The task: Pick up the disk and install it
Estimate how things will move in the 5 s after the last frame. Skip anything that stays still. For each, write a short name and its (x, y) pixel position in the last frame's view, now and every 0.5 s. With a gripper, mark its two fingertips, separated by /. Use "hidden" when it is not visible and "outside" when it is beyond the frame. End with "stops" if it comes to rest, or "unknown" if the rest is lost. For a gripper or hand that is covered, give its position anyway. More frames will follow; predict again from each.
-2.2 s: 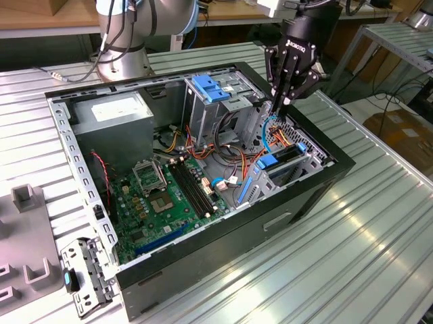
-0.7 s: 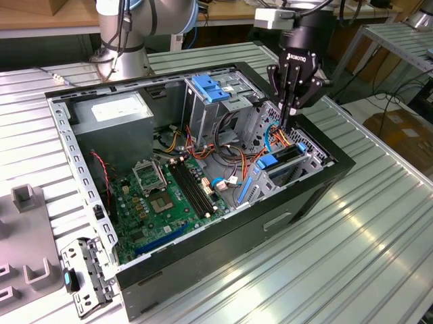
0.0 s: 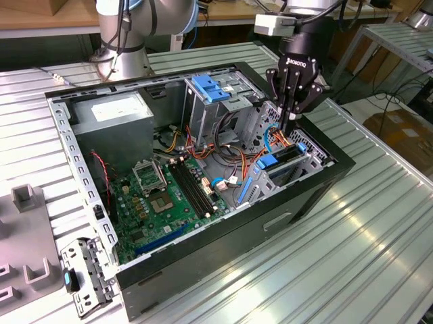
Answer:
gripper: (285, 128)/(288, 130) (281, 132)/(283, 134) (279, 131)/(281, 132) (281, 135)/(283, 137) (280, 137)/(282, 139) (281, 139)/(283, 141) stops

